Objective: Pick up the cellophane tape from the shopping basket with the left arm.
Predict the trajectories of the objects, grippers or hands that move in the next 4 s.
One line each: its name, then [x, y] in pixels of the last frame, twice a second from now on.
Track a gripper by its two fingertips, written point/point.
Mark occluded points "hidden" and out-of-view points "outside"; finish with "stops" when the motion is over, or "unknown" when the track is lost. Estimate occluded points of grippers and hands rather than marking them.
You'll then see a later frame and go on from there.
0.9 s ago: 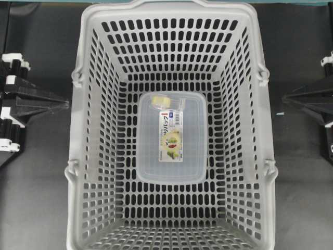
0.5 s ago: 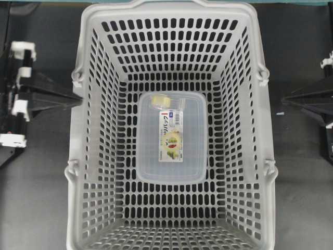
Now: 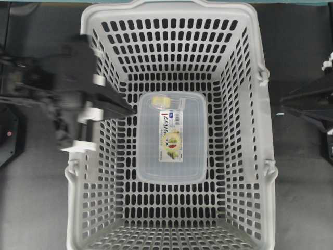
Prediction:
yellowish cellophane tape roll: [172, 141] [172, 141] [172, 141] [172, 141] [172, 141] [178, 136] [171, 127] stops
robot's left gripper: [135, 110]/[134, 114] [170, 111]/[167, 141] [178, 122]/[174, 159] [175, 125]/[171, 161] [175, 133]/[173, 154] [181, 122]/[178, 147] [174, 112]/[171, 140] stops
robot's right gripper: [299, 107]/[297, 89] [305, 120]/[301, 74] [315, 118]/[311, 69] [314, 119]/[309, 71] [313, 119]/[309, 72] [315, 119]/[310, 71] stops

